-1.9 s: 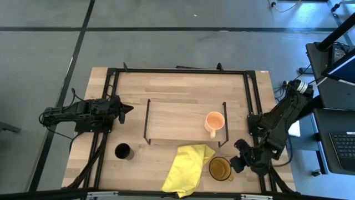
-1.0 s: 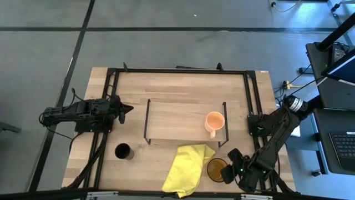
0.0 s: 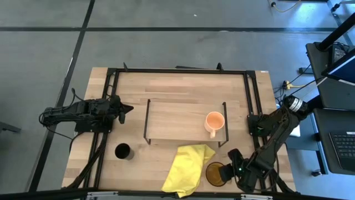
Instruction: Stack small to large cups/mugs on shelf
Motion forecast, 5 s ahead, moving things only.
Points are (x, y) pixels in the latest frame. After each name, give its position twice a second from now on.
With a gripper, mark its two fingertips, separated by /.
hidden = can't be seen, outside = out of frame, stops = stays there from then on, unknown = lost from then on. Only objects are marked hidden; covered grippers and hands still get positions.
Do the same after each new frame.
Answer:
robot's right gripper: (225, 170)/(225, 170) (220, 167)/(221, 167) (223, 168)/(225, 167) (225, 173)/(226, 173) (227, 172)/(229, 171) (226, 171)/(229, 171) (226, 169)/(228, 168) (224, 172)/(225, 171) (212, 177)/(213, 177) (221, 174)/(221, 173) (239, 176)/(239, 176)

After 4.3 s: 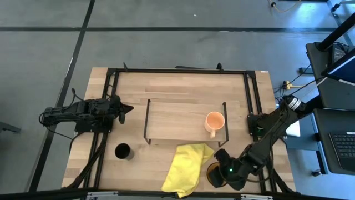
robot's right gripper: (211, 175)/(211, 175) (232, 171)/(232, 171) (235, 181)/(235, 181) (233, 178)/(233, 178) (233, 175)/(233, 175) (231, 179)/(231, 179) (224, 182)/(224, 182) (222, 184)/(222, 184) (214, 189)/(215, 189) (200, 182)/(200, 182) (202, 175)/(202, 173)

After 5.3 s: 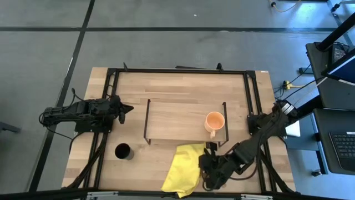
robot's right gripper: (199, 168)/(199, 166) (209, 170)/(208, 169) (201, 160)/(201, 159) (207, 169)/(203, 164) (210, 170)/(204, 165) (204, 169)/(200, 165) (205, 170)/(201, 166) (205, 168)/(204, 166) (205, 167)/(205, 166) (206, 167)/(206, 166) (204, 165)/(204, 164)

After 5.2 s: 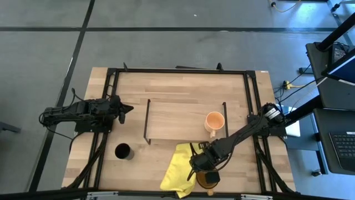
amber glass mug: (207, 178) (202, 176) (201, 175) (200, 174) (199, 171) (195, 158) (192, 146) (189, 134) (187, 124) (188, 122) (186, 120)
robot's right gripper: (204, 166)/(204, 165) (201, 165)/(200, 164) (202, 167)/(202, 167) (199, 162)/(199, 162) (198, 160)/(198, 160) (194, 147)/(194, 146) (188, 130)/(188, 129) (189, 125)/(189, 124) (187, 113)/(187, 112) (186, 114)/(186, 113) (186, 111)/(186, 110)

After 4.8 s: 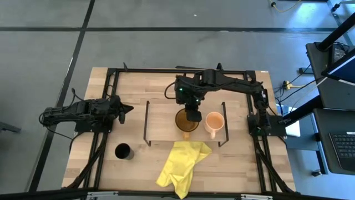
robot's left gripper: (133, 108)/(134, 108) (133, 108)/(134, 108) (133, 108)/(134, 108) (133, 108)/(134, 108) (134, 104)/(134, 104) (131, 107)/(131, 107) (118, 123)/(117, 124) (125, 116)/(124, 117) (119, 123)/(119, 123) (121, 127)/(121, 127) (118, 143)/(118, 143)
robot's right gripper: (186, 112)/(186, 111) (183, 110)/(183, 108) (182, 108)/(182, 106) (181, 105)/(180, 103) (171, 99)/(172, 97) (172, 102)/(173, 100) (176, 106)/(176, 104) (176, 102)/(176, 100) (177, 103)/(177, 101) (181, 103)/(181, 101) (182, 102)/(181, 100)

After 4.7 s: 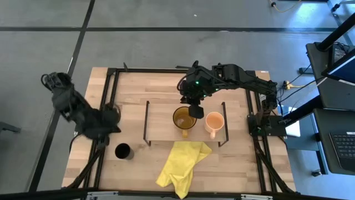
tall black cup: (124, 152) (124, 152) (124, 152) (124, 152) (124, 152) (124, 152) (124, 152) (124, 153) (128, 150) (146, 128) (158, 115)
robot's left gripper: (121, 132)/(121, 132) (120, 142)/(120, 142) (119, 142)/(119, 142) (113, 139)/(114, 143) (118, 143)/(119, 148) (120, 144)/(121, 150) (121, 144)/(122, 149) (122, 145)/(123, 149) (123, 144)/(123, 144) (145, 118)/(145, 118) (155, 107)/(155, 107)
robot's right gripper: (181, 103)/(181, 101) (182, 101)/(181, 99) (182, 101)/(182, 99) (183, 102)/(183, 100) (183, 102)/(183, 100) (183, 102)/(183, 100) (184, 102)/(183, 100) (184, 102)/(183, 100) (184, 102)/(183, 100) (189, 101)/(189, 99) (191, 96)/(192, 94)

